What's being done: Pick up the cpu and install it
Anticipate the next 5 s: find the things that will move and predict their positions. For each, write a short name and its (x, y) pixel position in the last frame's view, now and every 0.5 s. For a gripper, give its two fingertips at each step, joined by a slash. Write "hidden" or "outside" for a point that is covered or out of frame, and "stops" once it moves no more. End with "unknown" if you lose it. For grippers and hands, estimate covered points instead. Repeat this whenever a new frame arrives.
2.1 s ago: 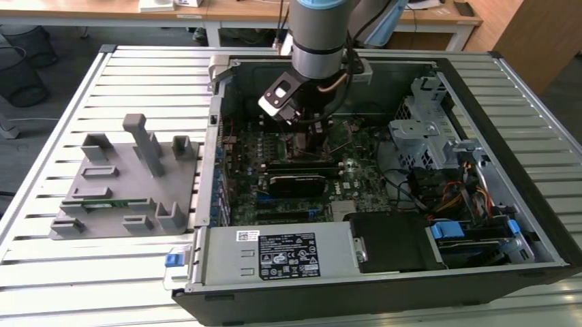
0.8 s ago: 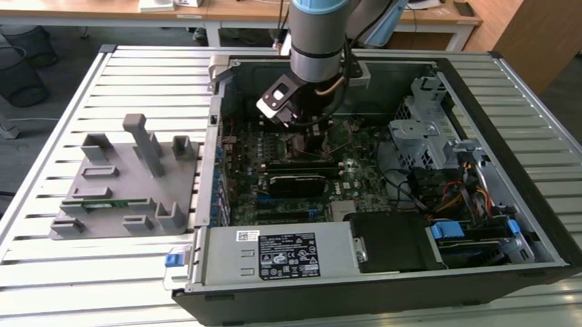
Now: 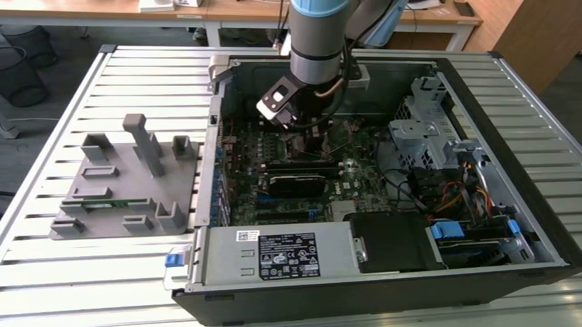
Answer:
gripper: (308, 157)/(305, 141) (307, 158)/(305, 141) (307, 158)/(305, 142) (307, 158)/(305, 142) (308, 159)/(304, 140) (308, 157)/(305, 139) (308, 155)/(305, 136) (308, 150)/(306, 139) (307, 146)/(306, 141) (307, 142)/(307, 142) (307, 140)/(307, 140)

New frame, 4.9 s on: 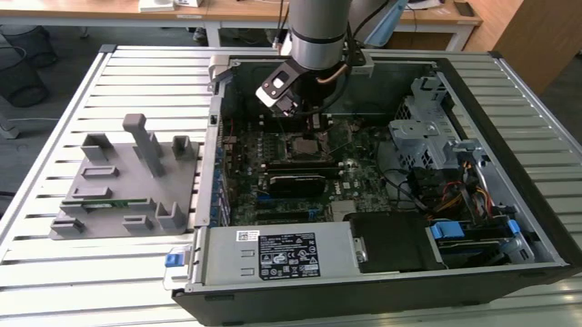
gripper: (307, 141)/(307, 140) (308, 139)/(307, 138) (308, 136)/(308, 136) (308, 133)/(308, 132) (309, 130)/(309, 129) (309, 125)/(309, 125) (310, 124)/(310, 124) (310, 126)/(310, 126) (313, 126)/(313, 125) (317, 125)/(317, 124) (320, 125)/(320, 124)

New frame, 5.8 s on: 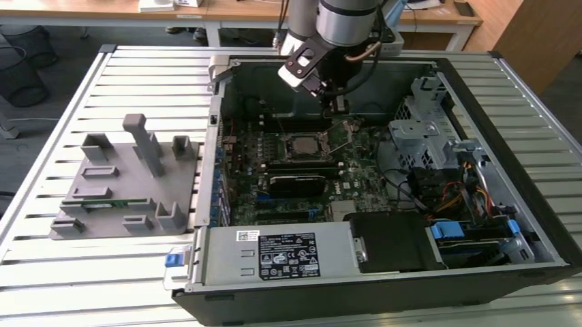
gripper: (325, 126)/(325, 126) (330, 127)/(329, 126) (332, 127)/(332, 127) (334, 128)/(333, 127) (340, 128)/(340, 127) (343, 128)/(343, 127) (346, 128)/(346, 127) (348, 128)/(348, 128) (351, 129)/(351, 128) (354, 129)/(354, 129) (357, 130)/(356, 129)

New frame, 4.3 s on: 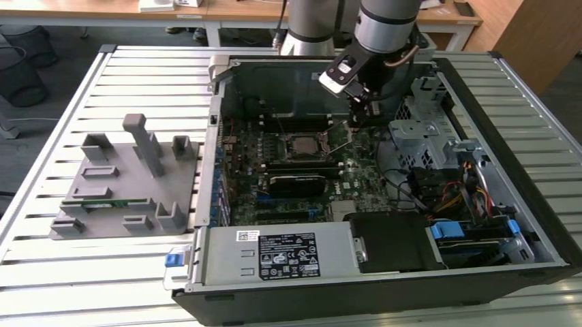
gripper: (353, 129)/(353, 129) (356, 129)/(356, 129) (357, 130)/(357, 129) (358, 131)/(358, 130) (357, 133)/(357, 132) (357, 134)/(356, 133) (355, 133)/(355, 133) (354, 132)/(353, 132) (350, 132)/(350, 132) (345, 132)/(344, 132) (340, 133)/(339, 132)

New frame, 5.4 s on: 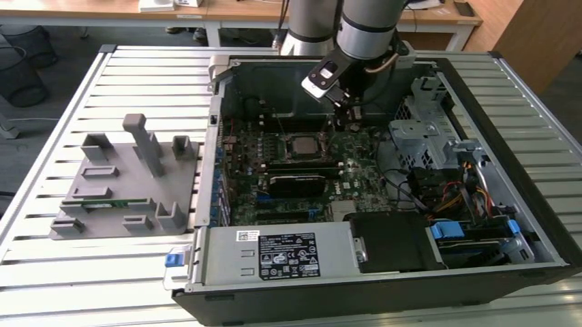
metal CPU socket load plate: (328, 133) (325, 133) (316, 138) (305, 145) stops
gripper: (336, 133)/(336, 132) (333, 134)/(332, 133) (330, 135)/(330, 134) (327, 135)/(327, 135) (322, 136)/(322, 136) (317, 137)/(317, 137) (313, 137)/(312, 137) (306, 138)/(306, 137) (301, 138)/(300, 138) (297, 139)/(297, 138) (296, 140)/(295, 139)

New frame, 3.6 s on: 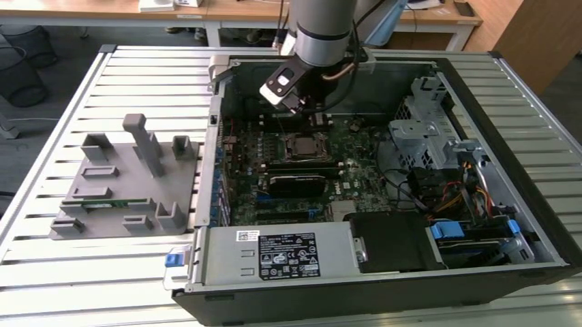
gripper: (305, 138)/(305, 137) (300, 138)/(300, 138) (297, 139)/(296, 139) (295, 140)/(295, 140) (294, 142)/(294, 141) (294, 143)/(294, 142) (293, 144)/(293, 143) stops

